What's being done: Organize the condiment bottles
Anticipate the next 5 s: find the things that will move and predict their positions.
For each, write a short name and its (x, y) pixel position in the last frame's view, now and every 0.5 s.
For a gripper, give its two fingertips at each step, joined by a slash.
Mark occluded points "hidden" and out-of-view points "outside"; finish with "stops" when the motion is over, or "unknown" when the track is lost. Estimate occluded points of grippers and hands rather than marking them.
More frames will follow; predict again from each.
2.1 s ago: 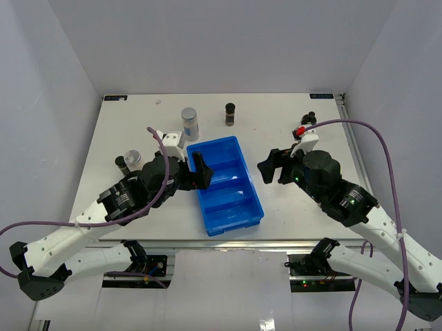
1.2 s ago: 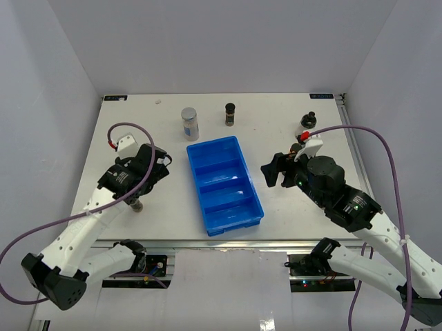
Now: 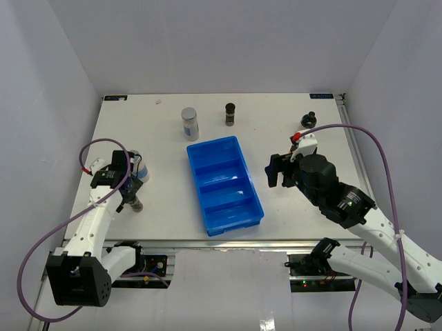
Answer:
small black-capped spice bottle: (134, 201) (134, 201) (155, 181) (179, 160) (202, 139) (219, 137) (224, 144) (227, 147) stops
robot's left gripper: (120, 205)/(133, 190) (123, 207)/(135, 193) (125, 203)/(133, 195) (155, 187)/(166, 183) (191, 138)/(202, 138) (212, 138)/(223, 140) (218, 142)/(228, 145) (221, 144)/(234, 147) (217, 142)/(235, 147) (201, 121)/(222, 123) (98, 147)/(111, 133)
robot's right gripper: (266, 168)/(290, 162) (267, 170)/(291, 164) (268, 170)/(292, 164) (269, 172)/(293, 165) (267, 168)/(291, 160) (267, 165)/(291, 157) (266, 162)/(290, 154) (272, 160)/(296, 152) (270, 159)/(295, 151) (268, 160)/(293, 152) (275, 164)/(299, 156)

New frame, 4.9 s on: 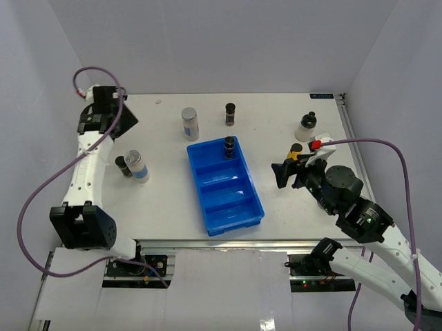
small black-capped spice bottle: (124, 167) (124, 167) (124, 167) (124, 167) (124, 167) (124, 167) (117, 141) (184, 115) (205, 139) (211, 148) (213, 151)
robot's left gripper: (115, 135)/(131, 123) (99, 161)/(108, 146) (107, 167)/(115, 153) (115, 167)/(123, 154) (117, 167)/(126, 154) (118, 168)/(125, 159) (95, 140)/(103, 131) (186, 124)/(197, 123) (200, 140)/(211, 140) (205, 147)/(216, 147) (208, 151)/(218, 152)
robot's right gripper: (273, 163)/(297, 155) (277, 167)/(301, 158) (275, 169)/(299, 161) (278, 169)/(302, 160) (277, 169)/(302, 161) (278, 169)/(302, 160) (278, 169)/(302, 160) stops

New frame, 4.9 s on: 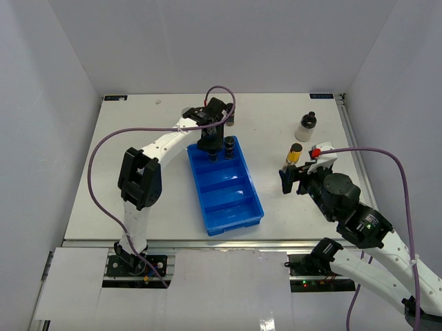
small black-capped spice bottle: (230, 114) (230, 114) (230, 114) (230, 114) (230, 114) (230, 114) (230, 114) (231, 112) (233, 102) hidden hidden
robot's left gripper: (208, 150)/(218, 151) (207, 149)/(223, 149) (205, 147)/(222, 147) (221, 100)/(240, 100) (220, 102)/(237, 104) (224, 103)/(240, 107) (224, 107)/(238, 110) (227, 108)/(236, 110) (230, 90)/(241, 93) (187, 112)/(199, 113) (189, 143)/(200, 144)

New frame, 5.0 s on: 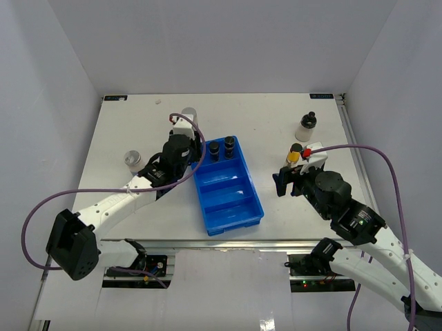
silver-lidded jar with blue label: (137, 167) (137, 167) (137, 167) (137, 167) (137, 167) (137, 167) (137, 167) (137, 167) (139, 165) (167, 151) (220, 153)
robot's left gripper: (189, 143)/(200, 144) (195, 146)/(206, 148) (198, 151)/(208, 153) (195, 153)/(210, 155) (187, 143)/(208, 144) (147, 137)/(170, 129) (120, 163)/(140, 150) (125, 170)/(142, 158) (128, 168)/(142, 159) (160, 143)/(177, 139) (215, 147)/(232, 151)

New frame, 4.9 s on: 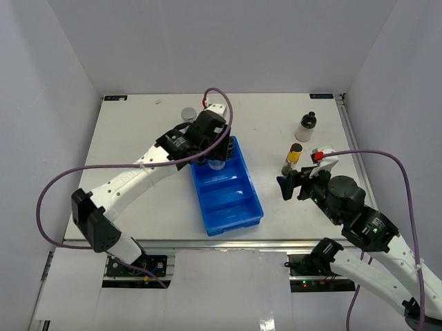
silver-lidded jar with blue label: (216, 153) (230, 154) (232, 153) (233, 152) (229, 158) (228, 162) stops
robot's left gripper: (207, 148)/(224, 151) (224, 149)/(240, 155) (227, 150)/(242, 156) (226, 147)/(242, 151) (221, 154)/(236, 158) (222, 159)/(237, 163) (219, 158)/(239, 163) (201, 115)/(224, 116) (175, 113)/(196, 110) (178, 118)/(197, 116) (182, 117)/(196, 116)
robot's right gripper: (277, 177)/(301, 168) (280, 176)/(304, 168) (283, 175)/(308, 167) stops

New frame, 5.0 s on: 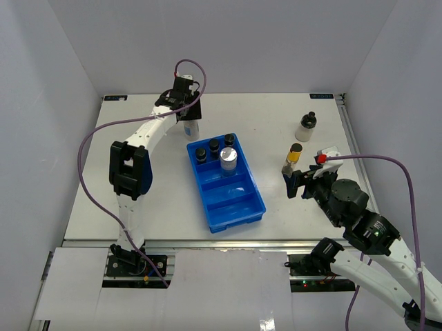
silver-lidded jar with blue label: (190, 124) (191, 134) (203, 154) (207, 162) (209, 166) stops
robot's left gripper: (182, 116)/(196, 116) (178, 117)/(192, 117) (198, 131)/(215, 135) (197, 152)/(213, 156) (201, 155)/(217, 159) (201, 160)/(216, 164) (200, 160)/(220, 167) (198, 140)/(222, 146) (165, 160)/(190, 161) (163, 167)/(187, 167) (163, 169)/(187, 170)
robot's right gripper: (284, 174)/(309, 166) (286, 174)/(311, 166) (284, 174)/(310, 166) (285, 171)/(310, 164) (286, 173)/(312, 165) (287, 173)/(312, 165) (286, 173)/(311, 165) (281, 176)/(306, 173) (307, 179)/(334, 186) (330, 180)/(353, 193) (323, 178)/(345, 191)

